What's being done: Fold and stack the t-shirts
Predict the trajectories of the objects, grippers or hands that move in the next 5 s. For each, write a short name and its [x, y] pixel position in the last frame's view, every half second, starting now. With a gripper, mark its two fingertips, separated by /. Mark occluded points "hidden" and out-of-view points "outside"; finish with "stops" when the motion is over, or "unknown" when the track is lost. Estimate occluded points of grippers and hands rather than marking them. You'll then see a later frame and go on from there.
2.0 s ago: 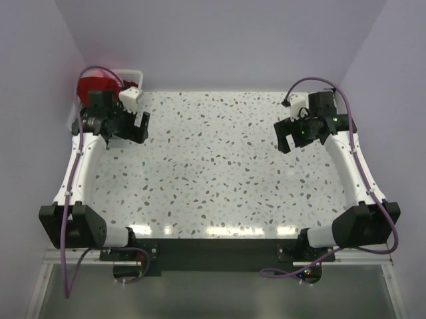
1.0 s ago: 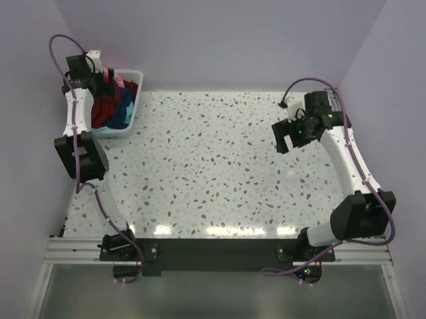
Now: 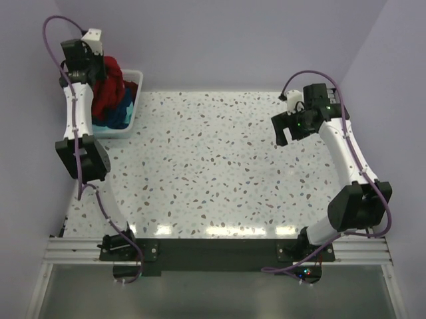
red t-shirt: [105, 91] [198, 69] [200, 169] [200, 170] [200, 170] [201, 169] [203, 163] [211, 157] [215, 152] [223, 152] [229, 153]
robot's left gripper: [106, 68]/[106, 68] [156, 37]/[168, 45] [149, 153]/[164, 162] [150, 171]/[162, 179] [149, 177]/[163, 181] [153, 176]/[161, 178] [152, 168]/[152, 168] [145, 147]/[145, 147] [141, 133]/[141, 133] [148, 118]/[156, 126] [206, 173]/[208, 185]
robot's right gripper: [278, 143]/[298, 134] [278, 142]/[298, 133] [278, 161]/[296, 150] [241, 191]/[248, 177] [227, 205]/[229, 192] [231, 199]/[231, 199] [262, 164]/[262, 164] [287, 149]/[287, 149] [307, 137]/[307, 137] [302, 129]/[302, 129] [303, 147]/[303, 147]

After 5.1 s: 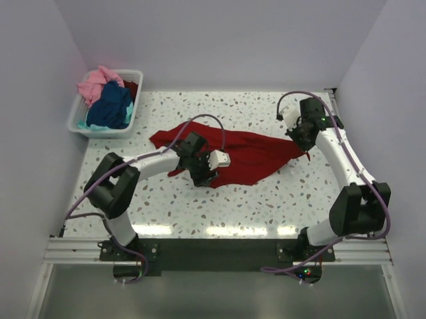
red t-shirt: [230, 154] [238, 160] [240, 167] [240, 167] [239, 166] [237, 163] [230, 168] [223, 173] [226, 166] stops
robot's left gripper: [206, 174]/[208, 185] [224, 189]/[224, 189] [210, 150]/[214, 159] [170, 173]/[178, 179] [160, 174]/[172, 179] [163, 176]/[163, 176] [165, 153]/[165, 153] [166, 151]/[166, 151] [172, 131]/[179, 136] [157, 153]/[166, 159] [156, 167]/[165, 171]
robot's right gripper: [304, 148]/[304, 148] [305, 139]/[305, 139] [297, 134]/[312, 122] [247, 193]/[252, 177] [228, 206]/[231, 190] [243, 178]/[244, 177] [273, 159]/[273, 159] [281, 160]/[281, 160] [273, 144]/[282, 130] [257, 178]/[262, 171] [246, 186]/[253, 183]

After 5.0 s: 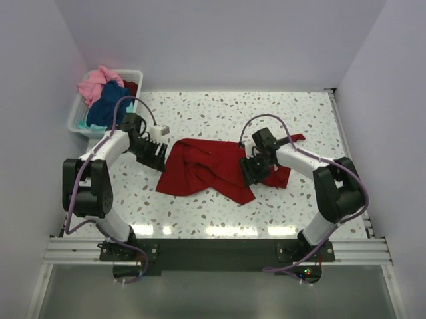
robot's left gripper: [155, 167]/[165, 171] [151, 164]/[161, 168] [150, 165]/[160, 169] [150, 166]/[160, 170] [144, 173]/[154, 177] [142, 175]/[152, 180] [142, 176]/[152, 181] [153, 183]/[162, 190] [157, 181]/[163, 184] [158, 182]/[164, 187] [162, 187]/[162, 187]
robot's right gripper: [245, 186]/[252, 183] [238, 184]/[245, 182] [240, 182]/[247, 179] [240, 185]/[245, 184] [242, 181]/[243, 180] [241, 179]/[244, 178] [242, 182]/[243, 182] [251, 166]/[251, 166] [258, 162]/[258, 162] [259, 162]/[259, 162] [263, 158]/[263, 158]

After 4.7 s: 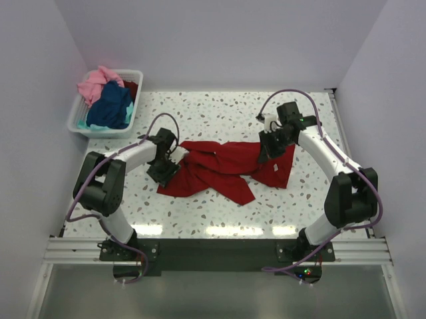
red t-shirt: [227, 167] [231, 156] [228, 142] [225, 131] [230, 129] [231, 122] [236, 115] [238, 119] [236, 140] stops
robot's left gripper: [158, 183]/[165, 188] [158, 179]/[158, 179] [139, 116]/[139, 116] [107, 99]/[107, 99] [117, 74]/[117, 74] [144, 17]/[144, 17] [129, 42]/[129, 42] [169, 155]/[169, 155] [163, 178]/[163, 184] [194, 154]/[195, 164] [263, 190]/[261, 196]
robot's right gripper: [259, 162]/[259, 162] [272, 148]/[272, 148] [311, 105]/[311, 105] [363, 88]/[363, 88] [370, 67]/[370, 67] [352, 32]/[352, 32] [383, 26]/[383, 26] [317, 157]/[317, 157] [313, 196]/[313, 195] [308, 185]/[310, 183] [300, 178]/[302, 178]

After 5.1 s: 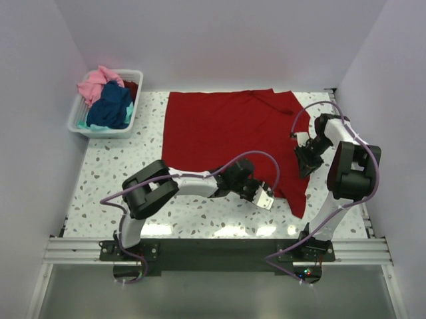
red t-shirt: [237, 142] [237, 142] [237, 142] [237, 143] [238, 144] [235, 147] [233, 150] [233, 154] [233, 161] [232, 166] [232, 166]
robot's left gripper: [266, 191]/[263, 197] [280, 195]/[277, 201] [279, 196]/[279, 196] [269, 209]/[268, 211] [227, 166]/[227, 173] [185, 176]/[187, 182] [177, 188]/[179, 195] [183, 172]/[186, 179] [175, 174]/[180, 181] [169, 187]/[173, 195] [211, 109]/[218, 118]
robot's right gripper: [300, 178]/[302, 178] [301, 178]/[303, 177] [303, 181]/[304, 180] [308, 189]/[309, 189] [314, 179]/[316, 178] [312, 187]/[314, 186] [311, 204]/[315, 201] [305, 163]/[309, 161] [303, 180]/[306, 178] [305, 189]/[309, 186] [291, 137]/[299, 134]

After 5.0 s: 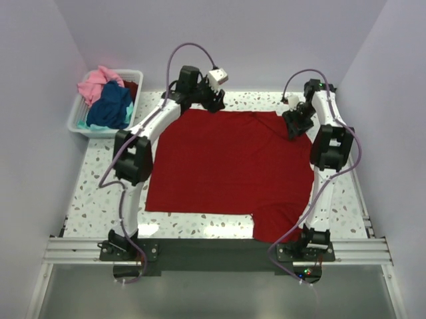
robot's left gripper: [218, 98]/[225, 107] [221, 117]/[227, 124] [213, 114]/[220, 122] [206, 120]/[214, 127] [205, 119]/[213, 127] [205, 120]/[212, 128] [203, 121]/[211, 128] [201, 121]/[208, 129] [200, 122]/[208, 129] [197, 124]/[205, 131] [179, 124]/[188, 130]
robot's right gripper: [289, 139]/[297, 136] [283, 134]/[289, 131] [284, 134]/[286, 133] [283, 135]/[287, 133] [285, 134]/[289, 131] [285, 137]/[289, 136] [290, 136]/[290, 136] [287, 136]/[292, 132] [287, 139]/[289, 138] [295, 108]/[296, 107] [284, 97]/[302, 86]

